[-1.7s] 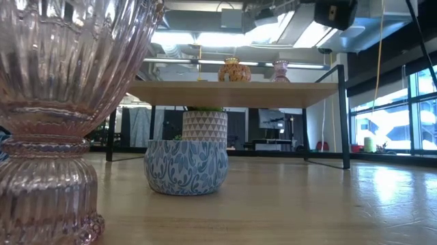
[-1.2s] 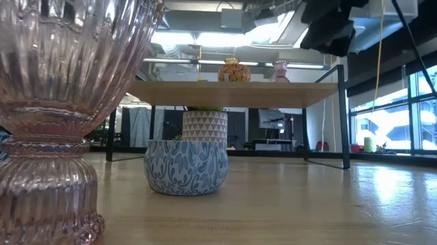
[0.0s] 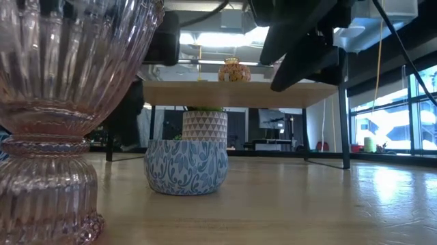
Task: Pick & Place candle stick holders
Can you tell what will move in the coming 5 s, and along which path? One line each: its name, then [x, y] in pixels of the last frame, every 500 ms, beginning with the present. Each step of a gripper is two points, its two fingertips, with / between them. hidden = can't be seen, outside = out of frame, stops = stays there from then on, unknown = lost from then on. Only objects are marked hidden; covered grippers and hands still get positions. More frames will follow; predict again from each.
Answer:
light blue patterned candle tin: [186, 167] [222, 167] [253, 166] [264, 165] [264, 165] [266, 165] [273, 165] [294, 165] [311, 161] [297, 120] [284, 79]
robot's left gripper: [131, 135]/[130, 130] [138, 175]/[138, 175] [223, 134]/[223, 134] [189, 140]/[189, 140] [166, 96]/[166, 96] [154, 82]/[154, 82] [153, 78]/[153, 78] [152, 79]/[152, 79] [152, 79]/[152, 79] [132, 85]/[132, 85] [130, 40]/[130, 40]
robot's right gripper: [263, 61]/[272, 86] [280, 70]/[291, 95] [291, 83]/[305, 104] [299, 104]/[324, 127] [277, 130]/[305, 147] [275, 141]/[298, 154] [287, 146]/[303, 154] [305, 153]/[321, 159] [318, 156]/[323, 158] [334, 96]/[334, 96] [284, 26]/[284, 26]

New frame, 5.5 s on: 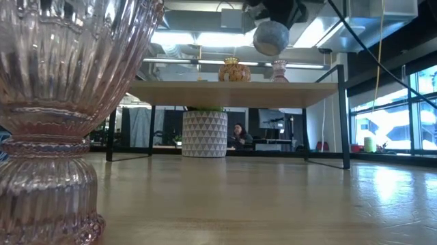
light blue patterned candle tin: [271, 38] [287, 17] [312, 8] [321, 42] [312, 63] [303, 70] [299, 71] [297, 74] stops
robot's left gripper: [123, 35]/[123, 35] [139, 32]/[139, 32] [180, 44]/[180, 44] [191, 54]/[191, 54] [191, 53]/[191, 53] [190, 53]/[190, 53] [190, 54]/[190, 54] [191, 54]/[191, 54] [191, 54]/[191, 54] [192, 55]/[192, 55] [199, 44]/[199, 44]
robot's right gripper: [274, 47]/[275, 47] [289, 7]/[289, 7] [306, 12]/[306, 12] [319, 56]/[319, 56] [302, 71]/[302, 71] [293, 73]/[293, 73] [289, 75]/[289, 75] [289, 75]/[288, 75] [285, 75]/[284, 74] [263, 31]/[263, 31] outside

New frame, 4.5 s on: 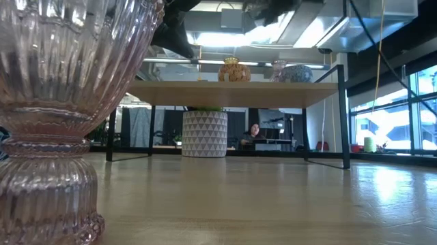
pink ribbed glass candlestick holder: [60, 112] [60, 112] [60, 112] [60, 112] [60, 112] [60, 112] [60, 112] [60, 112] [60, 112] [67, 112] [76, 112]
robot's left gripper: [192, 55]/[192, 55] [199, 44]/[199, 44] [187, 26]/[187, 26] [152, 30]/[152, 30] [84, 32]/[84, 32] outside outside outside outside [36, 16]/outside [75, 58]/[81, 5]
robot's right gripper: [263, 31]/[263, 31] outside outside outside outside outside outside outside outside outside outside

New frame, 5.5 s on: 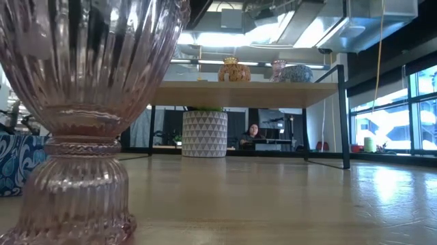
pink ribbed glass candlestick holder: [87, 112] [134, 68] [172, 33] hidden hidden hidden hidden hidden hidden hidden hidden
robot's left gripper: [90, 81]/[99, 40] [87, 73]/[87, 69] outside outside outside outside outside outside outside outside outside

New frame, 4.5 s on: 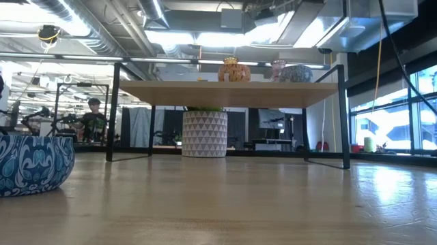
pink ribbed glass candlestick holder: hidden hidden hidden [210, 34] [205, 43] [201, 53] [199, 55] [199, 57] [200, 60] [204, 64] [207, 67]
orange patterned candle tin: [234, 74] [234, 74] [234, 74] [234, 74] [234, 74] [234, 74] [234, 74] [234, 74] [234, 74] [239, 74] [246, 73]
robot's right gripper: outside outside [204, 3]/[204, 4] [222, 17]/[223, 17] [212, 22]/[212, 22] [211, 32]/[211, 32] [211, 39]/[211, 39] [210, 39]/[210, 39] [210, 42]/[210, 42] [210, 47]/[210, 47] [209, 47]/[208, 46]

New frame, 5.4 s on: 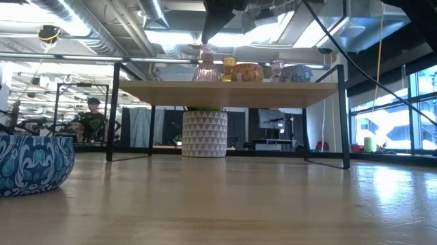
pink ribbed glass candlestick holder: [207, 66] [204, 66] [202, 65] [202, 65] [202, 65] [202, 65] [202, 65] [202, 67] [199, 69] stops
robot's left gripper: outside outside outside outside [214, 26]/[214, 26] [218, 51]/[218, 51] [220, 49]/[221, 49] [219, 58]/[219, 58] [211, 65]/[211, 65] [203, 70]/[203, 70] [209, 53]/[209, 53]
robot's right gripper: [203, 44]/[203, 43] [199, 45]/[199, 44] [192, 40]/[192, 39] outside outside outside outside outside outside outside outside

